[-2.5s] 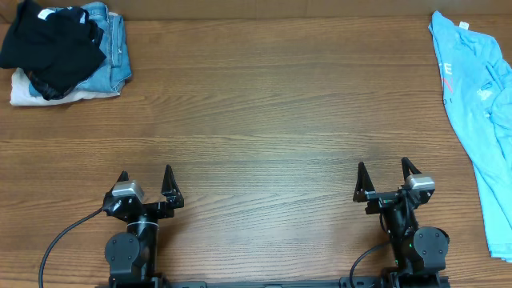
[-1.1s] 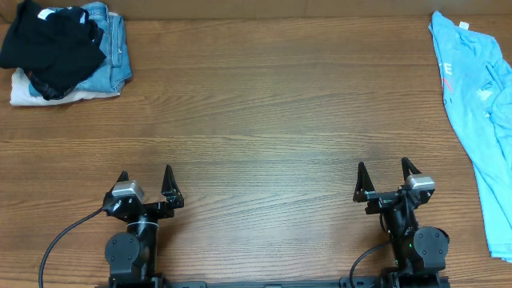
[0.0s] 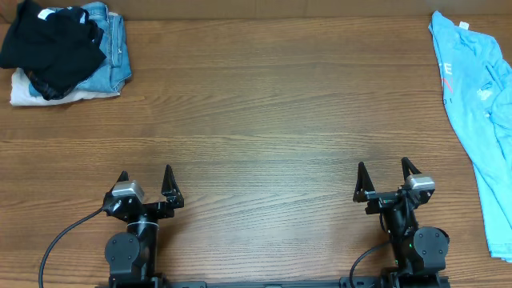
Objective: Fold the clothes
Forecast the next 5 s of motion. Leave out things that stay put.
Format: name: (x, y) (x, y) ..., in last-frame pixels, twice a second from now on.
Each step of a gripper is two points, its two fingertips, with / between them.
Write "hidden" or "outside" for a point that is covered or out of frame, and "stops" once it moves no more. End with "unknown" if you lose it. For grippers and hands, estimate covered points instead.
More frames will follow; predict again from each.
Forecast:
robot's right gripper: (361, 164)/(402, 160) (358, 165)/(399, 159) (341, 180)/(368, 159) (360, 155)/(395, 139) (384, 62)/(424, 73) (436, 67)/(472, 89) (498, 108)/outside (487, 118)/outside (510, 162)/outside outside outside

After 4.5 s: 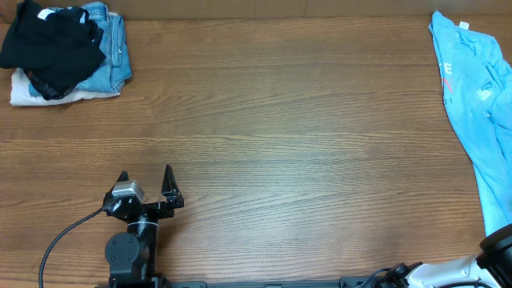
light blue t-shirt: (490, 126) (490, 126) (490, 126) (490, 126) (490, 126) (490, 126) (490, 126) (453, 122) (408, 117) (379, 117) (379, 117)
robot's right gripper: outside outside (509, 191)/outside (488, 110)/(492, 118) (476, 96)/(477, 96) (478, 112)/(478, 112) (471, 115)/(471, 115) (423, 104)/(424, 104) (342, 116)/(343, 116) (276, 143)/(276, 143) (312, 79)/(313, 79)

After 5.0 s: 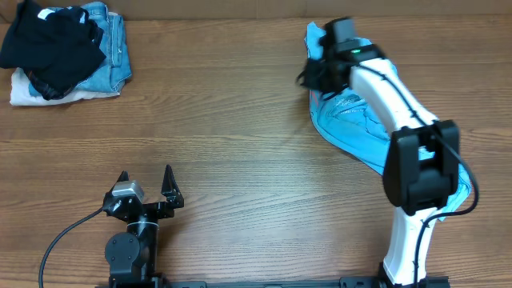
light blue t-shirt: (379, 117) (379, 117) (379, 117) (362, 125) (299, 143) (291, 146) (291, 146) (291, 146) (291, 146) (287, 147) (280, 147)
robot's right gripper: (312, 79)/(313, 79) (330, 67)/(333, 68) (327, 79)/(329, 81) (292, 96)/(294, 97) (226, 157)/(226, 157) (247, 100)/(279, 108) (247, 124)/(277, 128) (235, 141)/(255, 142) (244, 142)/(244, 142) (223, 137)/(223, 137) (212, 163)/(227, 161)

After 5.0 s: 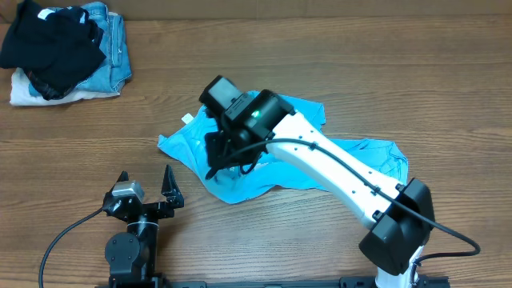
robot's left gripper: (127, 174)/(167, 166) (127, 174)/(167, 166) (127, 174)/(167, 166) (158, 165)/(187, 167) (163, 161)/(198, 166) (195, 152)/(238, 165) (219, 167)/(258, 180) (215, 186)/(252, 197) (227, 186)/(229, 186) (231, 183)/(231, 183) (231, 182)/(231, 182)
robot's right gripper: (212, 163)/(227, 161) (291, 109)/(329, 120) (346, 119)/(381, 137) (357, 121)/(389, 144) (357, 116)/(388, 139) (354, 125)/(384, 148) (391, 132)/(416, 161) (401, 139)/(426, 168) (399, 145)/(426, 174) (381, 152)/(408, 178) (385, 161)/(399, 174)

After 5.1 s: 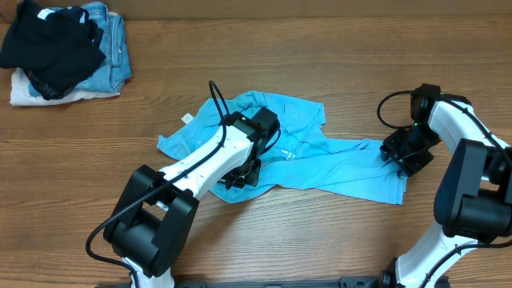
light blue t-shirt: (280, 147) (280, 147) (280, 147) (280, 147) (280, 147) (280, 147) (280, 147) (288, 144) (294, 145) (291, 160) (288, 174)
robot's left gripper: (231, 182)/(231, 182) (231, 183)/(231, 183) (231, 182)/(231, 182) (231, 181)/(231, 181) (231, 181)/(231, 181) (231, 181)/(231, 181) (229, 182)/(230, 182) (233, 155)/(233, 155) (190, 135)/(190, 135) (125, 151)/(125, 151) (138, 114)/(138, 114)
robot's right gripper: (385, 162)/(399, 175) (391, 166)/(396, 171) (397, 165)/(397, 165) (384, 158)/(396, 169) (382, 162)/(393, 173) (385, 166)/(393, 173) (392, 165)/(393, 165) (410, 149)/(410, 149) (427, 146)/(427, 146) (455, 143)/(455, 143) (465, 109)/(465, 109)

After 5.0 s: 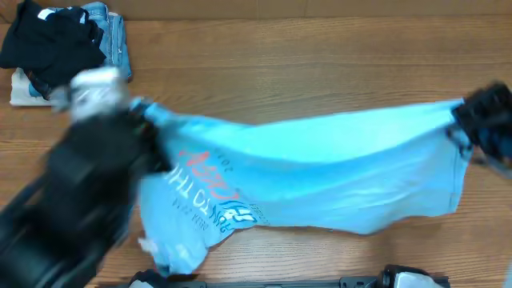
light blue t-shirt: (288, 174) (288, 115) (294, 75) (312, 91) (317, 91) (317, 91) (317, 91) (316, 91) (311, 94) (307, 96) (306, 96)
robot's left gripper: (138, 114)/(138, 114) (170, 10)/(170, 10) (149, 60)/(152, 60) (195, 115)/(231, 116) (198, 123)/(230, 124) (199, 129)/(220, 127) (208, 145)/(227, 143) (215, 148)/(215, 148) (172, 133)/(173, 132) (166, 135)/(167, 135) (165, 134)/(167, 133)
robot's right gripper: (465, 109)/(465, 109) (427, 34)/(427, 34) (451, 77)/(452, 78) (414, 108)/(448, 138) (418, 110)/(454, 139) (418, 108)/(454, 138) (418, 106)/(454, 136) (417, 108)/(453, 137) (407, 121)/(440, 150) (394, 135)/(423, 165) (395, 105)/(424, 129)

